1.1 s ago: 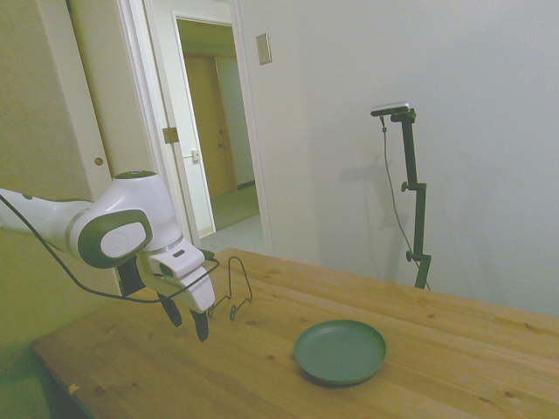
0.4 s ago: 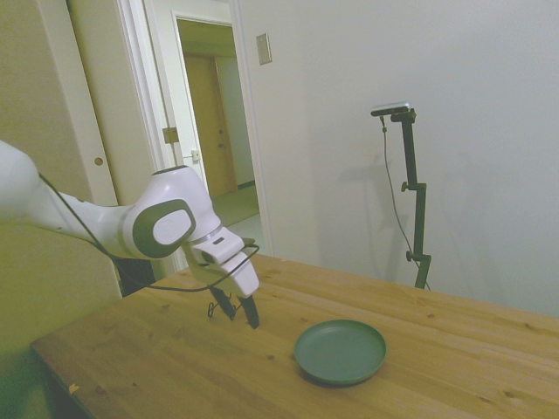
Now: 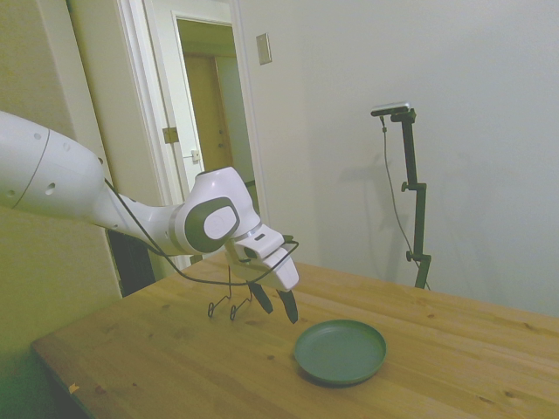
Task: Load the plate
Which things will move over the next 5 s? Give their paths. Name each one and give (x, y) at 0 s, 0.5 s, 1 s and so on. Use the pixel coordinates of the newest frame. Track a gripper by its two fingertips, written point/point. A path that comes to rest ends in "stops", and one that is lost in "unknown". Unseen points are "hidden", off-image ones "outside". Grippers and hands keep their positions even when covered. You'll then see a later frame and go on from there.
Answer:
green plate: (340, 352) (340, 352) (340, 352) (340, 352) (337, 352) (330, 362) (316, 354) (300, 333) (278, 291) (247, 280) (228, 276)
gripper: (292, 317)/(270, 309) (318, 337)/(293, 329) (310, 349)/(286, 341) (307, 352)/(287, 343) (302, 350)/(292, 344) (297, 343)/(295, 342) (290, 336)/(290, 336) (277, 294)/(277, 294) (262, 255)/(262, 255) (230, 241)/(230, 241) (213, 240)/(213, 240)

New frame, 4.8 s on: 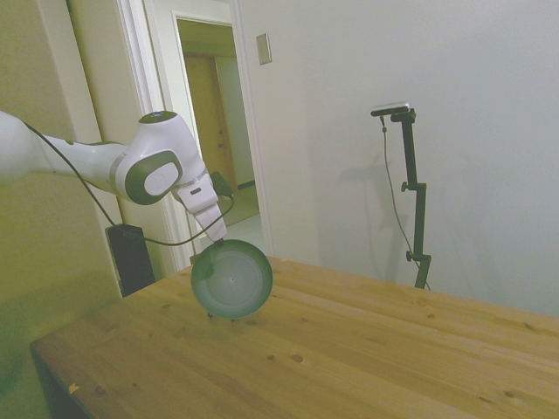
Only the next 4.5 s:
green plate: (231, 278) (224, 273) (222, 269) (224, 261) (224, 260) (226, 262) (228, 267) (229, 272) (232, 275) (233, 275)
gripper: (221, 243)/(221, 243) (213, 240)/(213, 240) (213, 234)/(213, 234) (216, 226)/(216, 226) (215, 224)/(215, 224) (215, 230)/(215, 230) (217, 233)/(217, 233) (216, 239)/(216, 239) (220, 241)/(220, 241) (222, 246)/(219, 235)

